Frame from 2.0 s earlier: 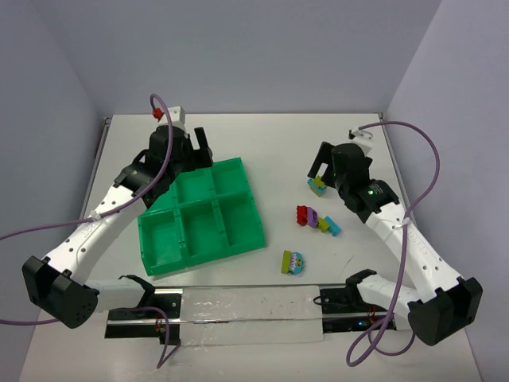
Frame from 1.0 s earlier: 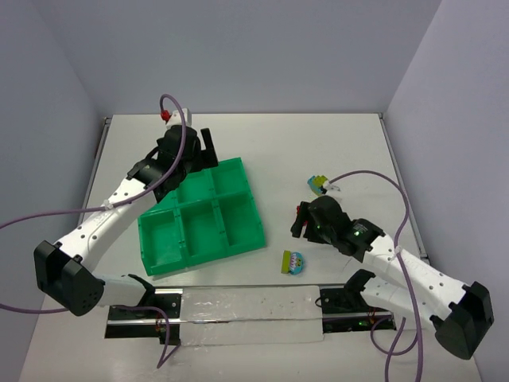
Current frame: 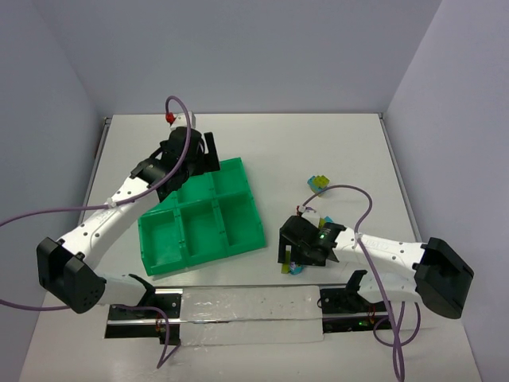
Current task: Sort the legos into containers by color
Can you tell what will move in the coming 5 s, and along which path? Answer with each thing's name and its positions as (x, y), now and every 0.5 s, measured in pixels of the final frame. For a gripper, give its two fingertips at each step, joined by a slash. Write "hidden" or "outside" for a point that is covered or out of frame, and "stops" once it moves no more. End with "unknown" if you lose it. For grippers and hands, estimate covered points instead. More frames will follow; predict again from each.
long lime green brick: (286, 262) (285, 250) (279, 213) (272, 185) (267, 180) (264, 179) (264, 179) (264, 179) (253, 169) (247, 162) (247, 163)
blue oval printed brick: (296, 263) (295, 250) (289, 212) (281, 187) (275, 184) (273, 183) (271, 183) (270, 182) (261, 176) (255, 170) (255, 172)
robot's left gripper: (188, 164)/(215, 159) (193, 161)/(220, 157) (238, 173)/(257, 169) (245, 184)/(260, 178) (252, 189)/(264, 186) (258, 193)/(268, 190) (259, 186)/(267, 183) (262, 184)/(265, 182) (255, 181)/(259, 179) (243, 169)/(245, 169) (244, 173)/(245, 173)
robot's right gripper: (281, 260)/(308, 262) (280, 249)/(300, 250) (276, 213)/(295, 213) (272, 178)/(290, 185) (265, 176)/(281, 185) (260, 176)/(277, 185) (259, 175)/(276, 184) (259, 175)/(275, 183) (265, 163)/(286, 171) (275, 173)/(293, 170) (262, 176)/(270, 170)

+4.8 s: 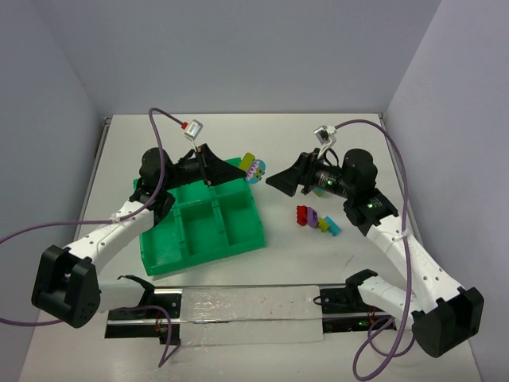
long lime green brick: (247, 162) (247, 163) (246, 163) (226, 148) (204, 172) (194, 206) (199, 228) (201, 236) stops
blue oval printed brick: (255, 171) (255, 173) (255, 173) (255, 185) (256, 188) (251, 192) (239, 206) (241, 226) (243, 236) stops
robot's left gripper: (244, 172)/(245, 172) (244, 174)/(245, 174) (244, 173)/(244, 173) (231, 161)/(233, 162) (203, 162)/(208, 160) (191, 224)/(197, 220) (191, 231)/(201, 224) (183, 201)/(201, 191) (214, 178)/(232, 173) (222, 179)/(240, 174) (226, 181)/(244, 177)
robot's right gripper: (267, 178)/(280, 173) (258, 174)/(262, 169) (253, 173)/(254, 172) (255, 182)/(256, 180) (263, 186)/(269, 185) (247, 199)/(255, 197) (233, 201)/(248, 197) (251, 185)/(270, 182) (311, 208)/(330, 212) (311, 209)/(323, 213) (301, 208)/(312, 212)

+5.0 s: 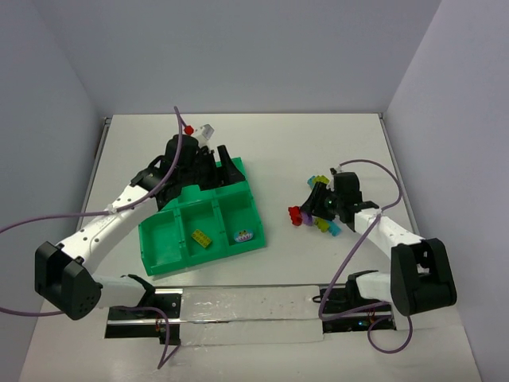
red brick: (294, 213) (289, 211) (288, 204) (290, 192) (288, 187) (287, 188) (285, 189) (285, 186) (271, 170) (243, 150) (183, 129)
small red brick: (297, 220) (290, 217) (289, 210) (290, 199) (288, 193) (287, 195) (285, 195) (285, 194) (268, 177) (239, 157) (181, 137)
purple brick: (306, 216) (300, 214) (299, 208) (301, 198) (299, 192) (298, 193) (296, 193) (296, 192) (294, 178) (284, 166) (243, 162)
robot's left gripper: (226, 181)/(244, 177) (230, 182)/(249, 178) (234, 179)/(252, 176) (248, 181)/(263, 180) (271, 185)/(281, 184) (279, 185)/(290, 183) (282, 187)/(291, 185) (284, 186)/(289, 185) (275, 179)/(280, 177) (232, 145)/(237, 143) (176, 131)/(181, 128)
robot's right gripper: (301, 208)/(311, 212) (292, 209)/(303, 213) (292, 209)/(299, 211) (298, 188)/(304, 190) (295, 187)/(302, 188) (294, 188)/(301, 189) (291, 188)/(298, 189) (292, 187)/(299, 188) (294, 176)/(301, 176) (281, 160)/(288, 161) (234, 159)/(242, 159)

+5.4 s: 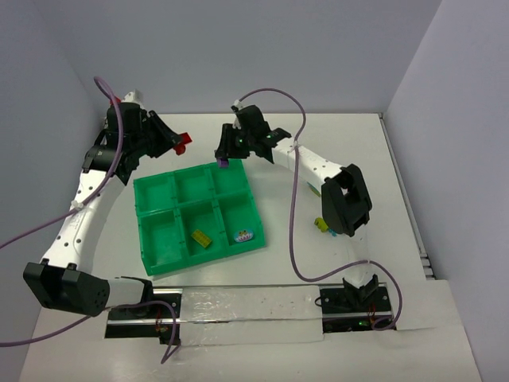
red brick: (182, 140) (184, 141) (205, 142) (223, 138) (222, 133) (213, 128) (210, 127) (209, 127) (207, 127) (204, 129) (197, 130)
small red brick: (180, 149) (182, 149) (202, 150) (220, 147) (221, 143) (214, 138) (211, 137) (210, 136) (208, 136) (204, 147) (199, 166)
purple brick: (222, 159) (229, 173) (226, 172) (226, 172) (226, 172) (226, 172) (226, 172) (226, 172) (226, 172) (226, 172) hidden
robot's left gripper: (176, 141)/(181, 138) (175, 142)/(180, 138) (197, 143)/(202, 141) (215, 138)/(216, 134) (211, 135)/(211, 131) (201, 126)/(201, 121) (201, 130)/(201, 125) (200, 131)/(201, 126) (198, 131)/(199, 126) (196, 133)/(197, 128) (191, 133)/(191, 128)
robot's right gripper: (216, 156)/(225, 157) (214, 160)/(228, 160) (234, 161)/(248, 156) (239, 166)/(249, 155) (239, 142)/(251, 133) (222, 139)/(239, 134) (206, 151)/(222, 143) (204, 145)/(220, 138) (200, 141)/(211, 137) (199, 144)/(208, 141) (201, 178)/(209, 173)

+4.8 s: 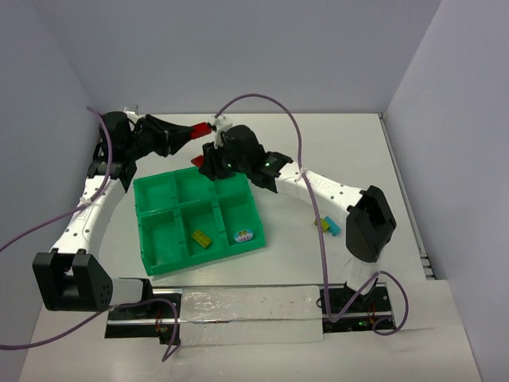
red brick: (200, 131) (184, 136) (163, 151) (159, 155) (181, 167) (184, 175) (184, 182) (184, 188) stops
small red brick: (199, 162) (198, 171) (195, 176) (200, 188) (201, 192) (200, 192) (197, 192) stops
small lime green brick: (322, 224) (322, 224) (322, 224) (322, 224) (322, 224) (322, 224) (322, 224) (322, 224) (324, 229) (327, 235) (326, 236)
robot's left gripper: (192, 134)/(193, 129) (174, 138)/(175, 133) (152, 155)/(155, 150) (150, 158)/(153, 153) (176, 169)/(180, 165) (178, 179)/(191, 169) (176, 159)/(195, 144) (178, 144)/(197, 131) (179, 145)/(198, 131) stops
robot's right gripper: (200, 169)/(208, 165) (200, 178)/(208, 173) (191, 178)/(198, 174) (184, 179)/(199, 171) (234, 157)/(252, 153) (293, 159)/(312, 161) (320, 188)/(338, 194) (314, 211)/(332, 220) (298, 218)/(316, 226) (321, 208)/(340, 219) (322, 220)/(339, 234)

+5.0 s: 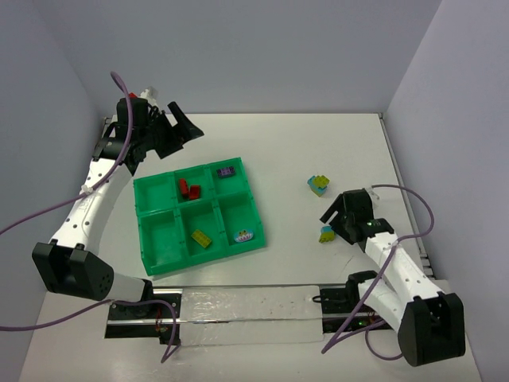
small lime green brick: (327, 236) (311, 233) (309, 232) (308, 232) (307, 232) (306, 232) (307, 228) hidden hidden hidden hidden
blue rectangular brick: (331, 229) (311, 224) (307, 224) (306, 224) (307, 224) hidden hidden hidden (288, 197) (277, 194) (274, 196)
robot's left gripper: (183, 145)/(202, 133) (184, 145)/(203, 133) (187, 147)/(206, 135) (189, 148)/(208, 135) (195, 150)/(214, 139) (197, 152)/(216, 140) (197, 151)/(216, 139) (214, 154)/(232, 144) (249, 180)/(262, 171) (262, 192)/(275, 184) (269, 193)/(279, 187)
robot's right gripper: (323, 219)/(340, 232) (300, 220)/(318, 229) (297, 220)/(315, 226) (294, 220)/(316, 224) (300, 226)/(318, 229) (302, 233)/(312, 234) (304, 228)/(312, 229) (300, 222)/(308, 222) (287, 210)/(295, 209) (277, 208)/(284, 206) (274, 209)/(281, 206)

